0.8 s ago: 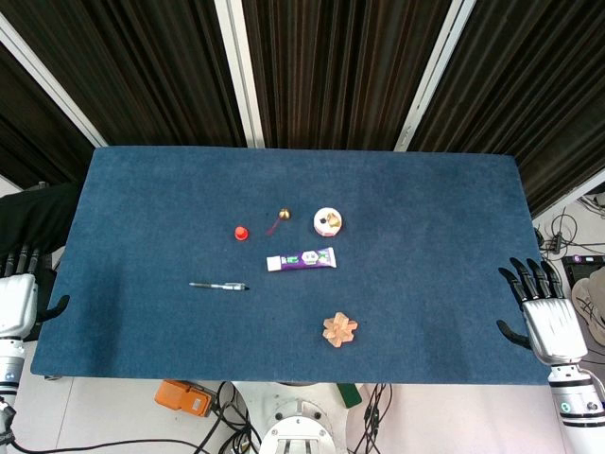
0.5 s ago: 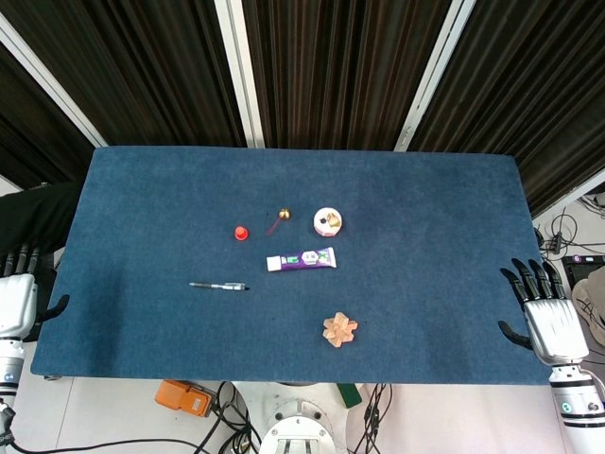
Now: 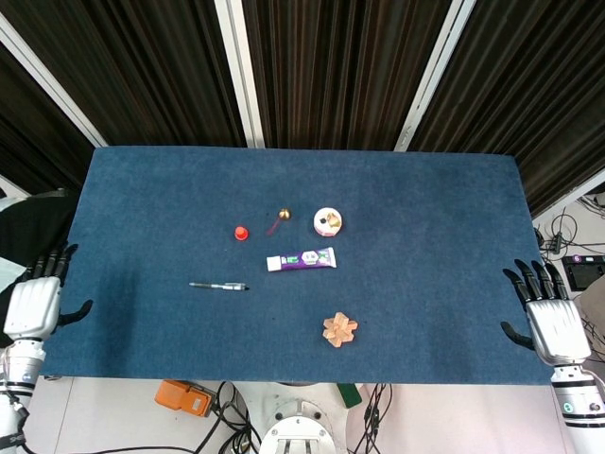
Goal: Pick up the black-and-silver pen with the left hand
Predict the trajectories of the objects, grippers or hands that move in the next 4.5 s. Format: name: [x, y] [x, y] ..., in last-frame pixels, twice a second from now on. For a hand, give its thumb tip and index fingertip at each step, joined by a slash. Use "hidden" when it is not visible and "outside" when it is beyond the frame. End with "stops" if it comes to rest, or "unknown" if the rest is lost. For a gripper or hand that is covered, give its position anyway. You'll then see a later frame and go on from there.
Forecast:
black-and-silver pen: [219, 286] [219, 286] [219, 286] [219, 286] [219, 286] [220, 286] [220, 287] [217, 285] [200, 265] [188, 247]
left robot hand: [91, 302]/[77, 245] [187, 314]/[196, 262] [221, 306]/[233, 270] [224, 299]/[231, 275] [226, 294]/[230, 280] [228, 293]/[232, 282] [230, 292]/[232, 283] [228, 290]/[231, 281] [212, 271]/[215, 263] [201, 255]/[207, 245]

